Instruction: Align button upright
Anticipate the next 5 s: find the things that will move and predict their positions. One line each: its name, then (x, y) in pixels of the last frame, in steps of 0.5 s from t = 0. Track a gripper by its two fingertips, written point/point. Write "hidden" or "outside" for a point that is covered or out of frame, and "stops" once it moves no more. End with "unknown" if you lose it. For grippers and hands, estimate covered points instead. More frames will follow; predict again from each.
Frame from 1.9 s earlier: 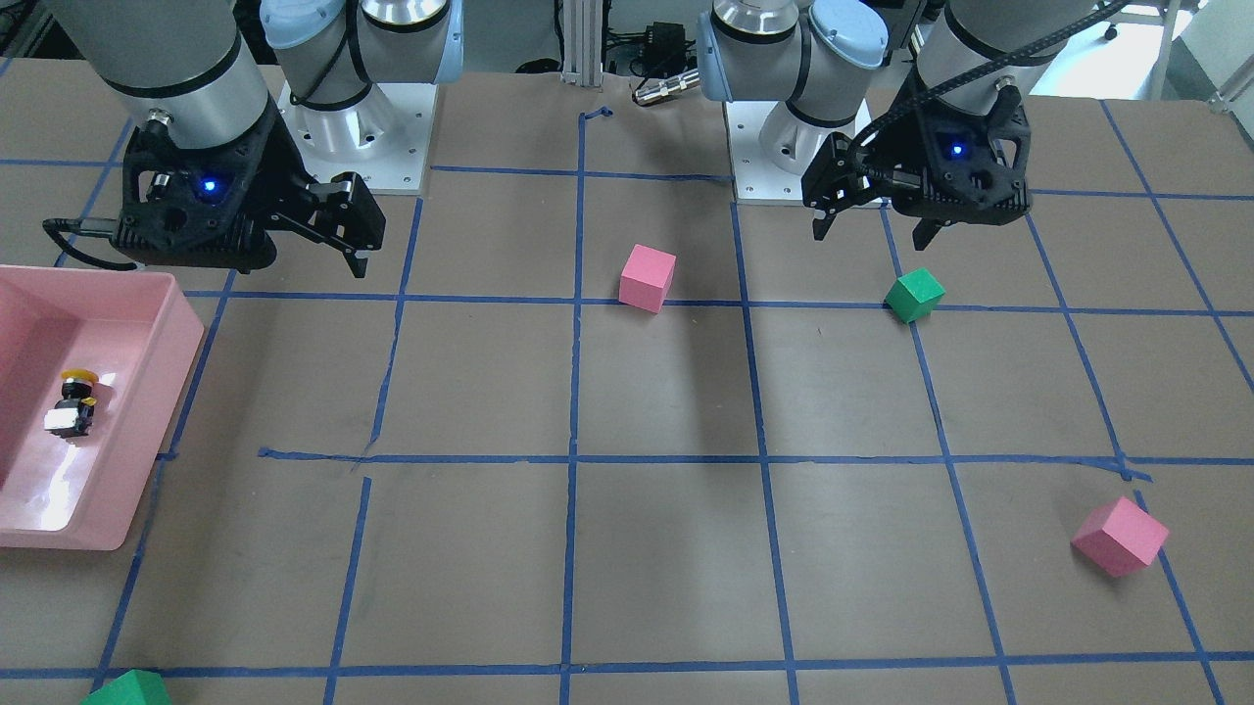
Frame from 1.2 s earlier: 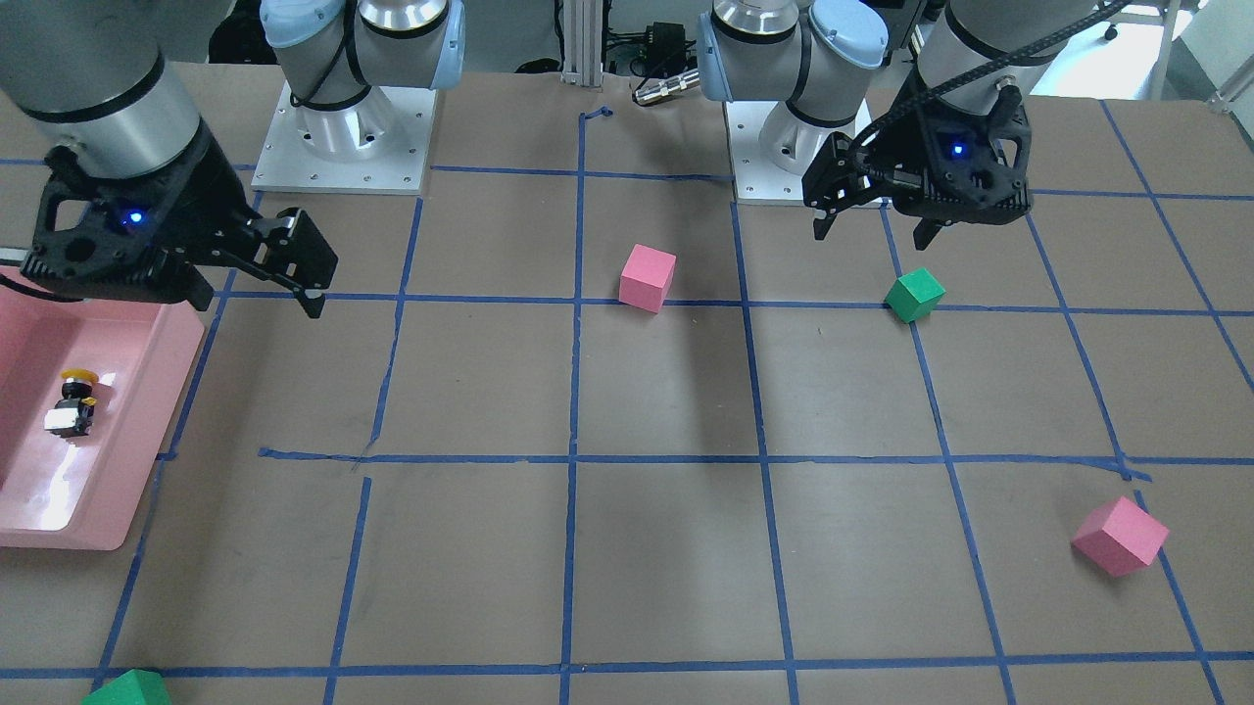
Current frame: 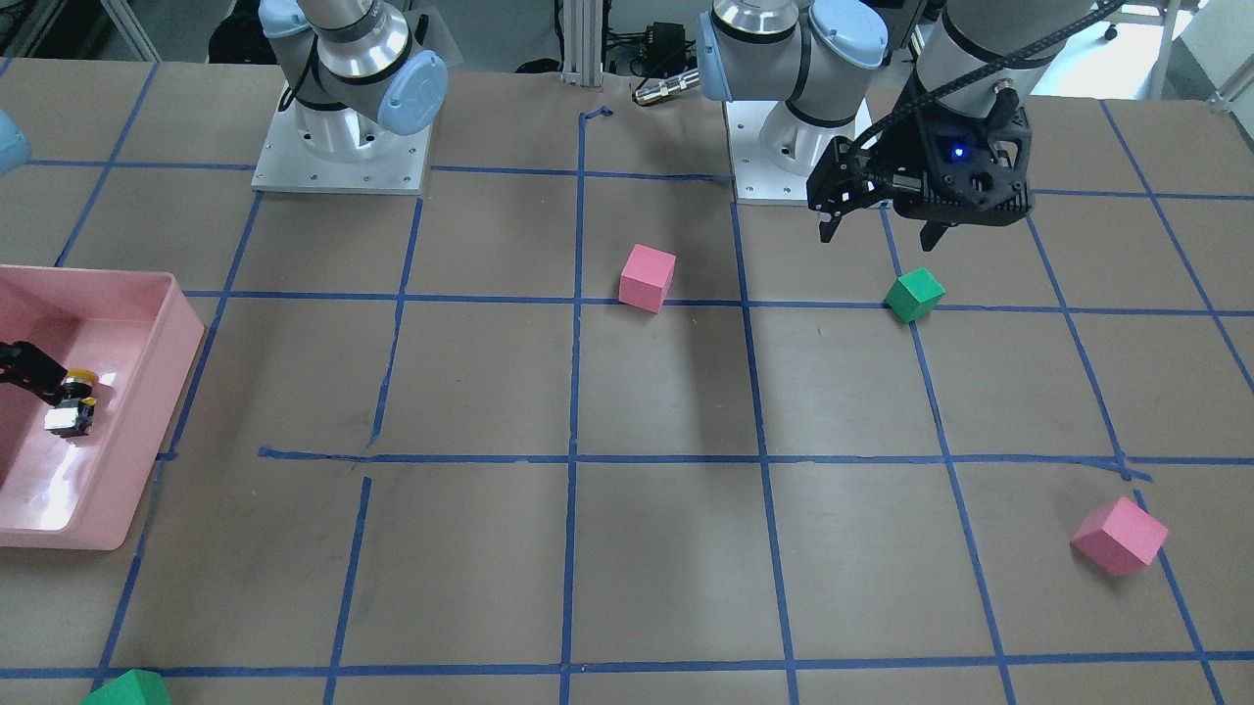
robot's left gripper: (920, 243)/(828, 237) (922, 243)/(830, 237) (922, 245)/(830, 238) (923, 245)/(831, 237) (922, 245)/(830, 238) (927, 243)/(834, 236) (931, 245)/(838, 237) (930, 258)/(838, 250) (938, 262)/(845, 258) stops
robot's right gripper: (56, 399)/outside (72, 408)/outside (78, 408)/(0, 404) (85, 416)/(6, 417) (94, 427)/(17, 431) (105, 426)/(30, 431) (108, 419)/(33, 424) (106, 413)/(30, 418) (117, 408)/(43, 413) (120, 405)/(51, 411) (99, 410)/(63, 413)

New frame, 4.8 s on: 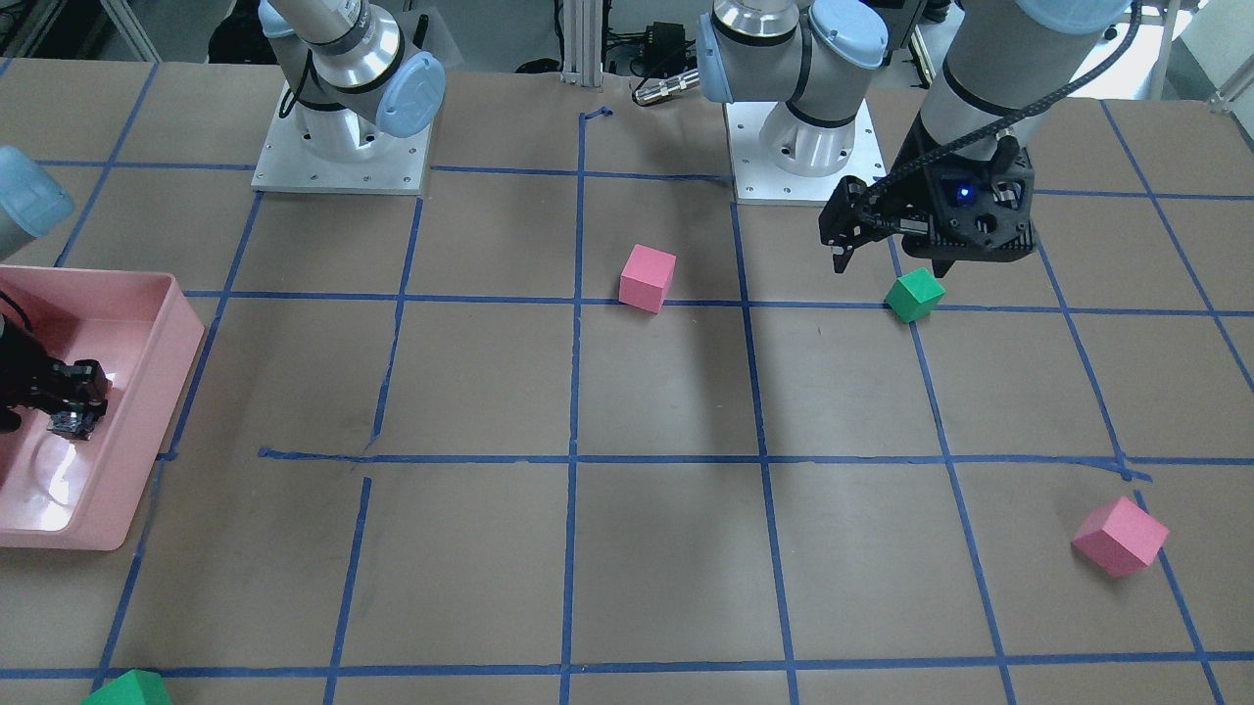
yellow-capped push button: (74, 407) (55, 404) (20, 403) (120, 427) hidden hidden hidden (586, 441) stops
robot's left gripper: (932, 269)/(842, 266) (930, 269)/(840, 265) (930, 269)/(840, 265) (914, 260)/(827, 255) (899, 228)/(814, 224) (877, 209)/(796, 205) (856, 219)/(779, 214) (823, 248)/(749, 240) (801, 272)/(729, 262) (791, 283)/(720, 273) (756, 295)/(686, 284)
robot's right gripper: (103, 409)/(66, 412) (87, 408)/(49, 410) (45, 407)/(4, 408) (103, 428)/(57, 428) (413, 418)/(371, 417) (568, 411)/(532, 416) (604, 431)/(572, 440) (607, 430)/(574, 440) (611, 415)/(546, 434) (474, 360)/(387, 375) (378, 261)/(273, 263)

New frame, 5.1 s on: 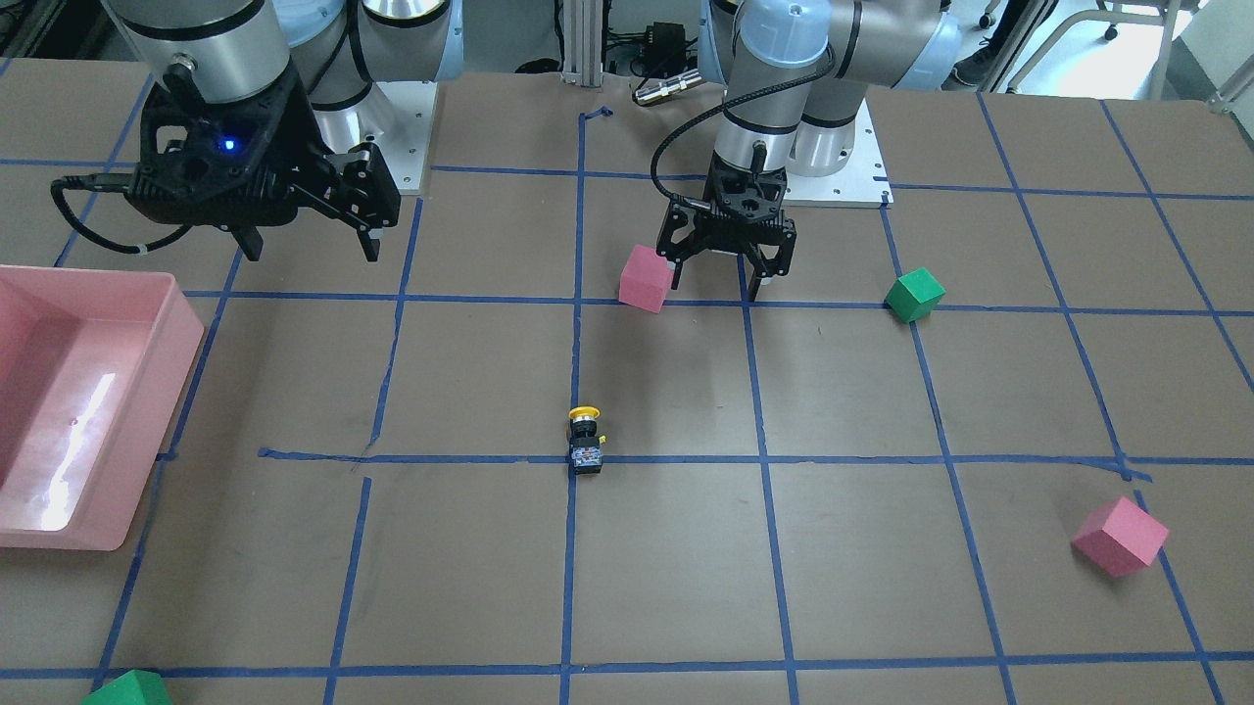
robot's left gripper: (746, 298)/(677, 288) (699, 309)/(630, 298) (673, 330)/(604, 317) (649, 343)/(583, 330) (628, 366)/(565, 354) (624, 387)/(561, 377) (620, 403)/(558, 396) (611, 416)/(557, 411) (605, 424)/(555, 418) (591, 418)/(562, 416) (569, 405)/(540, 404)

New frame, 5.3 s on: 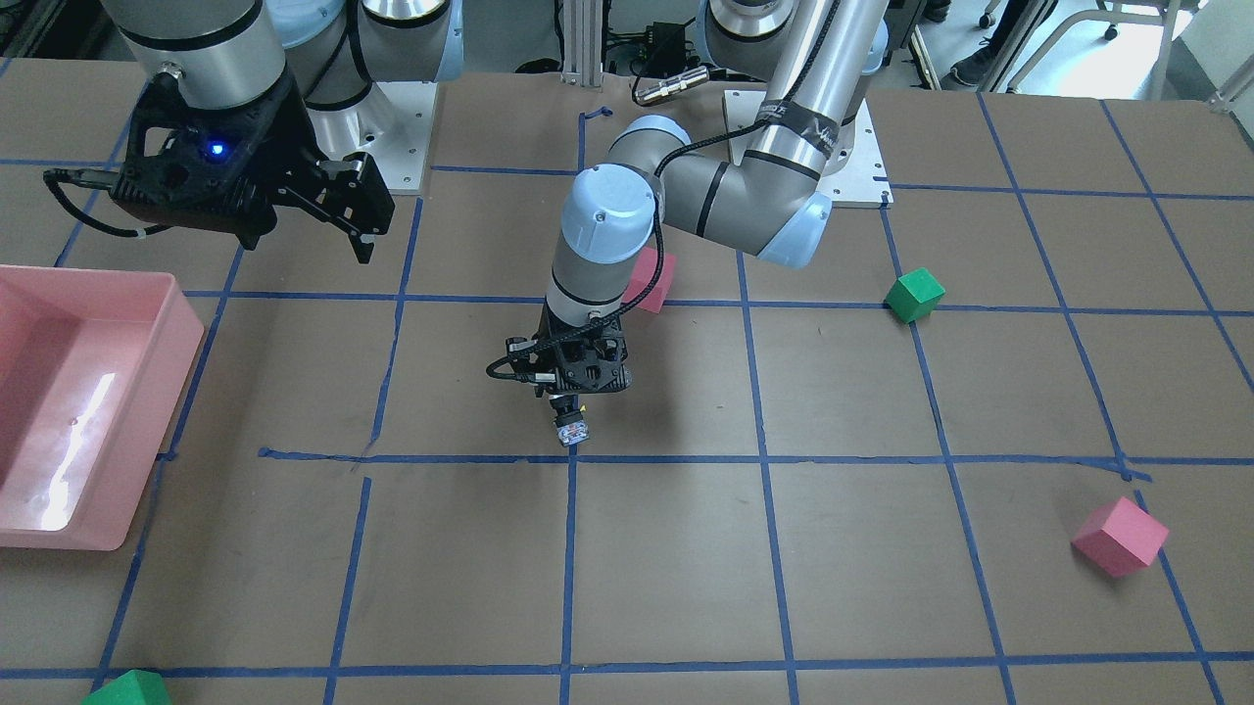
yellow-capped push button: (568, 415) (575, 393) (572, 384) (571, 380) (571, 380) (572, 380) (583, 383) stops
robot's left gripper: (571, 391)/(541, 393) (573, 363)/(546, 371) (566, 352)/(543, 366) (556, 348)/(537, 366) (559, 354)/(542, 374) (563, 358)/(547, 382) (586, 356)/(557, 409) (645, 397)/(603, 446) (780, 417)/(714, 437) (920, 344)/(834, 349) (907, 287)/(821, 285)

